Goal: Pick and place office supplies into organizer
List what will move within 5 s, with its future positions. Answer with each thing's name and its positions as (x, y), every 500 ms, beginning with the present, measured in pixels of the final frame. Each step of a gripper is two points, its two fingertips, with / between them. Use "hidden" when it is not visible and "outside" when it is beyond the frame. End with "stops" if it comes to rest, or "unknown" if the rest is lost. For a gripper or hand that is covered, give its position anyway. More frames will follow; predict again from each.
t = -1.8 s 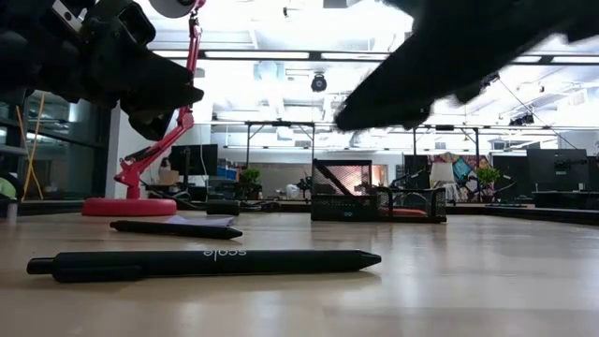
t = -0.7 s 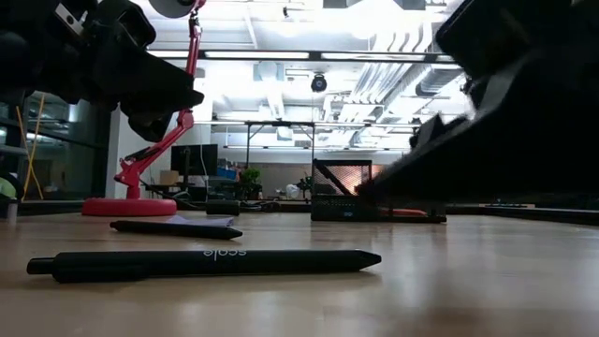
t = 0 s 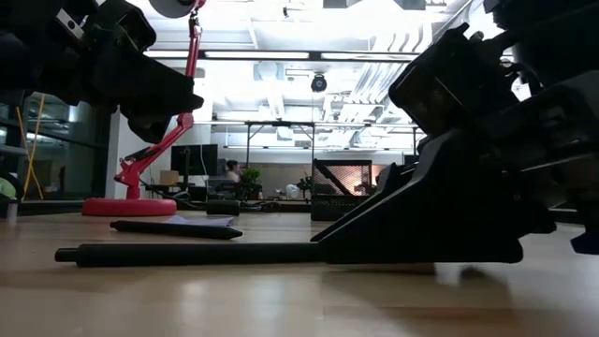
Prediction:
black pen with white logo: (223, 253) (234, 249) (243, 198) (257, 164) (270, 147) (266, 133) (259, 115) (257, 96) (256, 96) (256, 96) (260, 80)
robot's left gripper: (202, 90)/(193, 77) (202, 91)/(193, 77) (202, 91)/(193, 77) (203, 89)/(194, 75) (204, 74)/(195, 57) (204, 76)/(196, 58) (204, 76)/(195, 59) (205, 79)/(197, 62) (205, 78)/(198, 64) (203, 73)/(200, 67) (204, 64)/(203, 60)
robot's right gripper: (330, 268)/(321, 262) (318, 271)/(317, 270) (300, 223)/(300, 224) (295, 156)/(296, 157) (303, 159)/(304, 159) (286, 136)/(287, 137) (281, 119)/(282, 120) (284, 100)/(285, 101) (284, 100)/(285, 101) (284, 100)/(285, 101) (286, 100)/(295, 109)

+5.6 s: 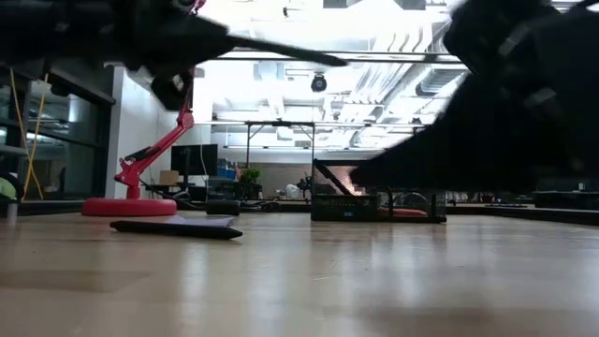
black pen with white logo: (266, 47) (295, 75) (325, 103) (341, 131) (348, 151) (350, 175) (347, 185) (342, 183) (341, 183) (341, 183) hidden
robot's left gripper: (230, 30)/(228, 25) (299, 35)/(301, 33) (311, 67)/(313, 65) (325, 98)/(327, 97) (326, 117)/(328, 116) (335, 129)/(338, 128) (334, 129)/(345, 122) (326, 87)/(335, 73) (321, 18)/outside outside outside
robot's right gripper: (349, 173)/(354, 176) (425, 246)/(423, 239) (425, 248)/(423, 240) (425, 248)/(425, 242) (426, 251)/(426, 244) (426, 250)/(426, 243) (425, 248)/(426, 242) (425, 248)/(426, 242) (399, 241)/(404, 240) (375, 221)/(380, 224) (257, 192)/(283, 193)

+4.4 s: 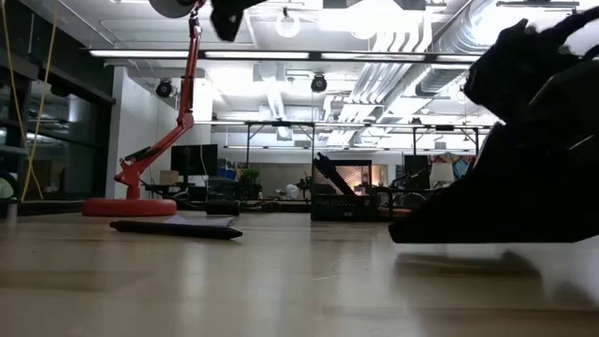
black pen: (176, 229) (176, 229) (176, 229) (177, 229) (181, 228) (185, 227) (195, 170) (204, 113) (211, 77) (217, 56) (223, 35)
robot's left gripper: outside (220, 4)/outside outside outside (189, 1)/outside (187, 13)/outside (191, 9)/outside (196, 6)/outside (196, 8)/outside (196, 10)/outside (200, 18)/outside
robot's right gripper: (389, 231)/(394, 232) (275, 187)/(296, 191) (211, 224)/(241, 220) (196, 224)/(224, 224) (202, 233)/(221, 232) (214, 236)/(216, 236) (197, 219)/(200, 219) (200, 131)/(203, 132) (224, 66)/(227, 67) (231, 42)/(233, 43) (238, 32)/(240, 33)

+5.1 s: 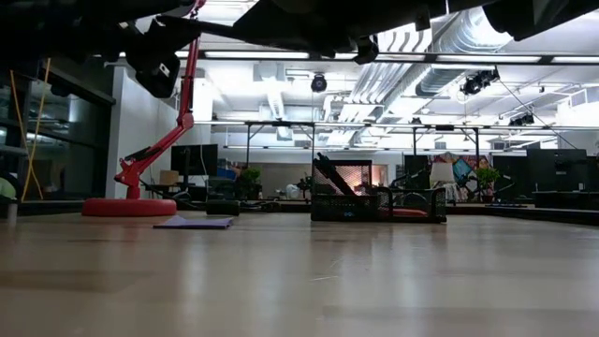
black pen: (225, 31) (227, 31) (228, 31) (229, 38) (245, 49) (284, 65) (324, 100) (337, 131) (348, 156) (347, 164) (346, 172)
robot's left gripper: (200, 18)/outside (201, 21)/outside (196, 13)/(191, 5) (201, 20)/(197, 13) (212, 34)/(210, 27) (264, 34)/(265, 30) (311, 72)/(313, 70) (326, 102)/(328, 100) (336, 121)/(339, 119) (338, 123)/(343, 117) (336, 65)/(338, 56)
robot's right gripper: (240, 29)/(243, 31) (242, 29)/(246, 30) (243, 29)/(246, 31) (253, 33)/(264, 37) (343, 43)/(369, 39) (397, 56)/(418, 52) (400, 69)/(418, 66) (400, 75)/(417, 73) (399, 79)/(417, 78) (394, 99)/(410, 97) (393, 149)/(408, 147)

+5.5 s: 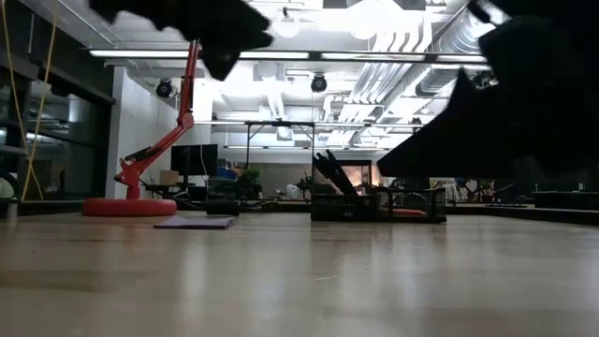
robot's left gripper: (275, 33)/(272, 22) (214, 43)/(208, 29) outside outside (194, 4)/outside (194, 4)/outside (195, 9)/outside (194, 12)/outside (190, 29)/(179, 16) (168, 27)/(152, 15) (57, 47)/(16, 42)
robot's right gripper: (380, 164)/(396, 160) (340, 195)/(358, 191) outside/(209, 10) outside (447, 4)/(430, 32) (459, 80)/(446, 96) (459, 63)/(448, 79) (489, 66)/(474, 83) (484, 69)/(474, 80) stops

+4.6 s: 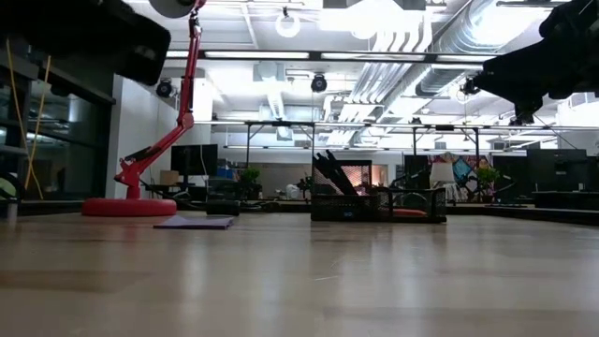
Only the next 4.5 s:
robot's left gripper: (144, 19)/(121, 6) (50, 46)/(9, 42) outside outside outside outside outside outside outside outside

